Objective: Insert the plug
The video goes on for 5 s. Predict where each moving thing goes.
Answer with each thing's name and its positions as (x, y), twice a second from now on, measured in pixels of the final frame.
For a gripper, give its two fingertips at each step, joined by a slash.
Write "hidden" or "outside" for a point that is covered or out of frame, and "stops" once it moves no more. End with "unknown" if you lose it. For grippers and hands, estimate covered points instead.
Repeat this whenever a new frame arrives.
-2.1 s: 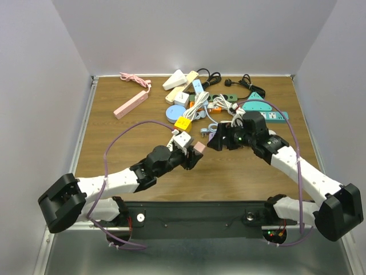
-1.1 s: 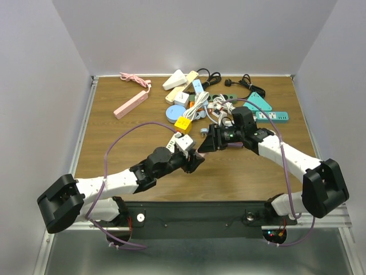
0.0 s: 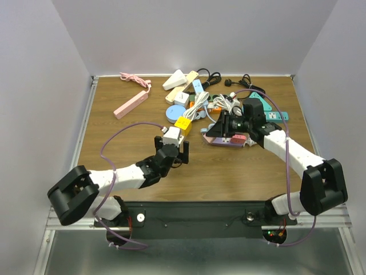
white power strip: (177, 137) (180, 140) (187, 141) (195, 142) (199, 143) (199, 143) (199, 143) (199, 142) (199, 142) stops
yellow cube adapter: (183, 124) (184, 126) (188, 127) (194, 128) (197, 128) (196, 128) (196, 128) (195, 127) (194, 127) stops
robot's left gripper: (169, 145)/(187, 149) (168, 145)/(185, 148) (184, 152)/(199, 157) (198, 154)/(213, 161) (161, 137)/(177, 136) (157, 138)/(173, 136) (156, 138)/(172, 137) (155, 140)/(171, 139) stops
robot's right gripper: (205, 134)/(208, 134) (209, 131)/(212, 131) (212, 130)/(215, 130) (214, 131)/(219, 131) (206, 136)/(211, 134) (202, 132)/(207, 130) (201, 133)/(206, 131) (200, 133)/(205, 131) (199, 134)/(204, 131) stops

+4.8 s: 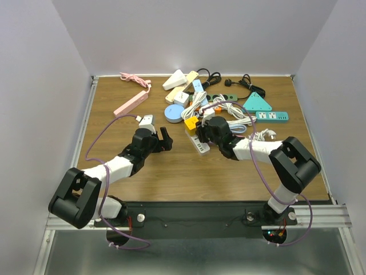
white power strip: (197, 140) (197, 140) (191, 145) (176, 158) (160, 158) (155, 158) stops
yellow cube adapter: (192, 125) (192, 125) (186, 130) (170, 141) (153, 145) (147, 147) stops
round blue socket hub: (174, 113) (174, 113) (176, 113) (179, 113) (171, 118) (168, 121) stops
robot's left gripper: (156, 141)/(172, 140) (156, 141)/(172, 140) (153, 135)/(170, 135) (147, 132)/(164, 131) (142, 134)/(160, 131) (136, 133)/(154, 130) (135, 128)/(154, 124) (151, 107)/(170, 107) (171, 91)/(187, 95) (175, 94)/(190, 99) (178, 98)/(188, 102)
robot's right gripper: (196, 132)/(201, 130) (196, 134)/(200, 132) (194, 136)/(199, 134) (174, 151)/(178, 148) (156, 152)/(160, 149) (150, 150)/(155, 146) (154, 149)/(167, 137) (194, 125)/(211, 120) (215, 111)/(232, 111) stops

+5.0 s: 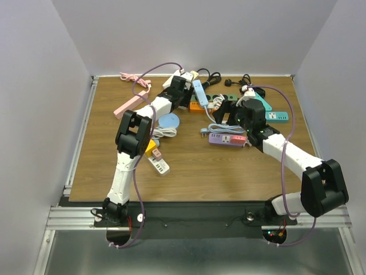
white cube adapter: (181, 101) (181, 107) (189, 92) (200, 95) (212, 98) (222, 101) (228, 104) (230, 103) (233, 96) (252, 77) (258, 100)
robot's left gripper: (178, 98)/(188, 102) (179, 103)/(190, 107) (183, 88)/(195, 92) (200, 91)/(207, 97) (214, 94)/(217, 102) (218, 96)/(221, 105) (225, 100)/(227, 109) (214, 97)/(219, 106) (183, 89)/(193, 96) (170, 96)/(184, 101) (167, 98)/(181, 103)
robot's right gripper: (214, 112)/(230, 112) (220, 110)/(235, 110) (218, 108)/(229, 107) (220, 103)/(224, 96) (225, 106)/(225, 96) (230, 112)/(228, 97) (229, 109)/(228, 99) (229, 106)/(229, 98) (234, 99)/(234, 89) (252, 72)/(262, 70) (256, 101)/(269, 102)

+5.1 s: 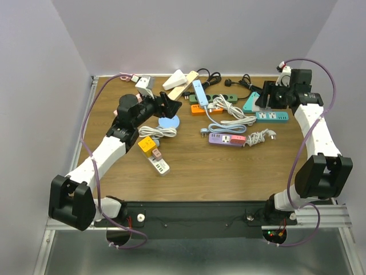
small pink plug adapter: (157, 154) (157, 154) (157, 154) (157, 154) (156, 157) (156, 159) (156, 159) (154, 160) (152, 161) (143, 154) (142, 155)
white power strip: (156, 160) (156, 160) (156, 160) (156, 160) (155, 164) (155, 166) (155, 166) (153, 166) (151, 167) (142, 161) (141, 162)
yellow cube adapter: (148, 146) (148, 146) (148, 146) (148, 146) (148, 150) (148, 152) (148, 152) (144, 153) (140, 155) (129, 153) (128, 156)
white cube adapter: (260, 104) (233, 116) (232, 115) (229, 117) stops
robot's left gripper: (166, 99)/(181, 103) (174, 111)/(189, 114) (166, 108)/(182, 110) (159, 121)/(176, 124) (159, 130)/(176, 133) (161, 133)/(178, 139) (160, 134)/(177, 141) (167, 138)/(167, 138) (143, 121)/(143, 121) (124, 129)/(133, 128) (143, 122)/(162, 125)
robot's right gripper: (256, 102)/(268, 103) (228, 115)/(239, 115) (226, 113)/(238, 113) (222, 117)/(233, 116) (222, 117)/(232, 116) stops

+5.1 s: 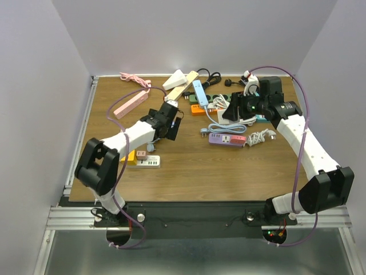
white cube adapter: (228, 116) (229, 115) (229, 115) (230, 115) (231, 114) (231, 115) (227, 118) (222, 122) (222, 123) (221, 124) (211, 132)
round blue socket hub: (164, 126) (163, 125) (162, 124) hidden (201, 139) (194, 146) (189, 147) (189, 147) (189, 146) (188, 143) (173, 138)
robot's left gripper: (151, 129)/(169, 134) (149, 135)/(166, 141) (154, 143)/(154, 143) (193, 136)/(194, 136) (197, 158)/(198, 158) (184, 162)/(190, 160) (172, 150)/(183, 147) (180, 158)/(194, 157) (182, 154)/(199, 154) (172, 152)/(188, 155) (159, 148)/(176, 152)
robot's right gripper: (222, 115)/(232, 113) (223, 114)/(233, 111) (224, 113)/(234, 111) (225, 113)/(235, 110) (225, 112)/(236, 110) (225, 114)/(236, 111) (221, 118)/(231, 115) (218, 121)/(227, 118) (218, 123)/(227, 120) (218, 124)/(226, 120) (208, 133)/(214, 128)

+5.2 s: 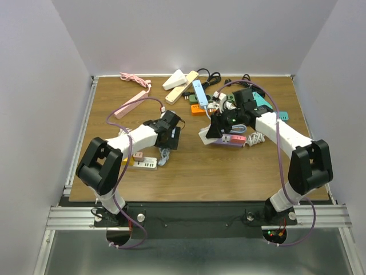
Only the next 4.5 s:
white cube adapter: (208, 135) (205, 129) (212, 132) (205, 133) (198, 134) (196, 135) (197, 134) (197, 131) (193, 124) (191, 125)
round blue socket hub: (168, 136) (170, 131) (185, 144) (185, 144) (185, 143) (185, 143) (185, 143) (185, 143) (186, 144) (187, 146)
robot's left gripper: (154, 144)/(172, 148) (159, 136)/(176, 140) (182, 140)/(196, 148) (183, 132)/(198, 142) (160, 135)/(177, 138) (164, 138)/(179, 140) (166, 141)/(181, 144) (177, 157)/(192, 159) (173, 163)/(189, 163) (170, 158)/(186, 158)
robot's right gripper: (206, 136)/(211, 129) (202, 131)/(208, 124) (207, 132)/(214, 126) (209, 133)/(215, 125) (193, 137)/(197, 127) (191, 139)/(194, 129) (191, 139)/(194, 129) (193, 135)/(198, 124) (190, 127)/(196, 117) (184, 127)/(189, 118)

